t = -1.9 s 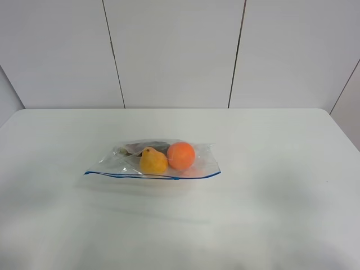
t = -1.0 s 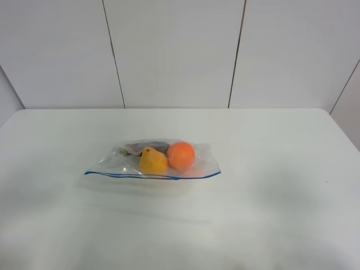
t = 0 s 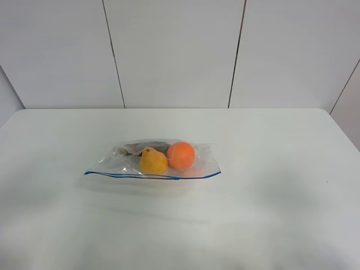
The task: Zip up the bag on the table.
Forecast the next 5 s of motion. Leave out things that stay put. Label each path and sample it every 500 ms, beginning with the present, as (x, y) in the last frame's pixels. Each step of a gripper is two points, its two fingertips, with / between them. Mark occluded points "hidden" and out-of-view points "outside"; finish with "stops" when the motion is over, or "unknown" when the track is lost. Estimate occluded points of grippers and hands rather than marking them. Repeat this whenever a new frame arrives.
left gripper: outside outside outside outside outside outside outside outside outside (3, 146)/(3, 157) (60, 160)/(59, 170)
right gripper: outside outside outside (235, 163)/(251, 176) (210, 168)/(225, 180) (201, 162)/(214, 174) (190, 172)/(203, 182) (196, 176)/(199, 179) stops

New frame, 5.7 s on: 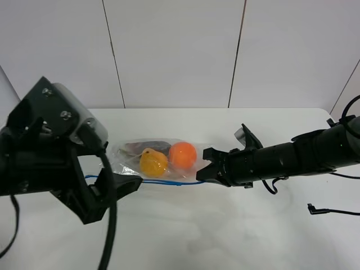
left gripper: (141, 179)/(137, 188) (170, 186)/(167, 205) (181, 185)/(181, 206) (189, 182)/(190, 203) (187, 182)/(189, 197) (184, 184)/(185, 190) (170, 181)/(171, 186) (141, 171)/(142, 175) (112, 161)/(113, 164) (104, 159)/(106, 163) (101, 159)/(103, 163)

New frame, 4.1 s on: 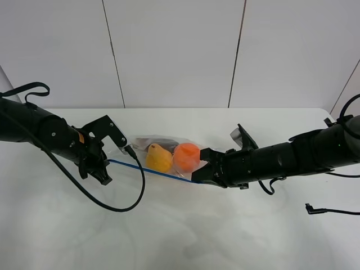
left gripper: (107, 159)/(109, 163) (103, 159)/(105, 163) (102, 160)/(104, 164) (102, 158)/(102, 165) (89, 152)/(87, 160) (66, 151)/(63, 163) (63, 142)/(59, 154) (56, 117)/(55, 127) (52, 100)/(54, 109) outside outside
right gripper: (192, 177)/(195, 181) (192, 177)/(195, 181) (193, 178)/(196, 182) (194, 179)/(197, 183) (194, 180)/(197, 184) (197, 182)/(200, 186) stops

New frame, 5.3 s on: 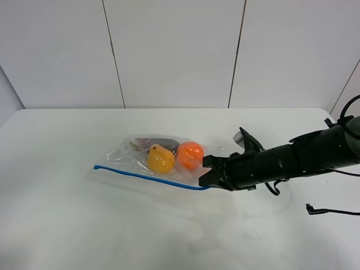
right gripper: (199, 182)/(202, 186) (199, 182)/(202, 186) (200, 182)/(202, 186) (200, 182)/(202, 186) (200, 182)/(202, 186) (200, 182)/(202, 186) (199, 182)/(202, 186) (199, 179)/(206, 184) (200, 174)/(214, 179) (206, 168)/(225, 174) (233, 161)/(249, 166)

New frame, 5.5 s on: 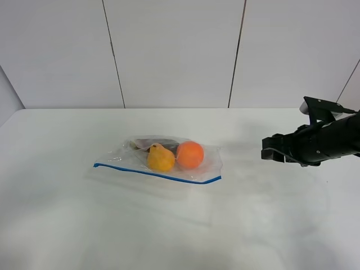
right gripper: (262, 154)/(273, 156) (266, 140)/(271, 146) (272, 136)/(275, 144) (279, 140)/(283, 149) (286, 145)/(292, 154) (327, 121)/(331, 126) outside outside outside outside outside

